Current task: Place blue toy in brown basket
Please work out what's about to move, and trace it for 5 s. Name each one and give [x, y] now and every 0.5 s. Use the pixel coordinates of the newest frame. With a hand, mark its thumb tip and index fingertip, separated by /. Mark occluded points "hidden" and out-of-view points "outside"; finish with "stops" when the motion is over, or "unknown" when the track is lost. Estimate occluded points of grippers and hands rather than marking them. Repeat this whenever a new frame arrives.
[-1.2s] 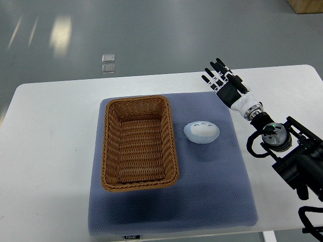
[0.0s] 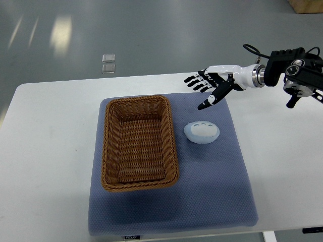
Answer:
light blue egg-shaped plush toy: [201, 132] [201, 132] [201, 132] [201, 133] [206, 123] [175, 99] [140, 123] [130, 135] [137, 138] stops
black and white robot hand: [199, 108]/[185, 81] [212, 132]/[190, 107] [210, 141]/[191, 115] [206, 147]/[189, 123] [207, 128]/[202, 108] [178, 104]/[170, 81] [142, 128]/[133, 109] [130, 139]/[117, 118] [133, 143]/[113, 116] [147, 122]/[129, 96] [181, 91]/[166, 72]

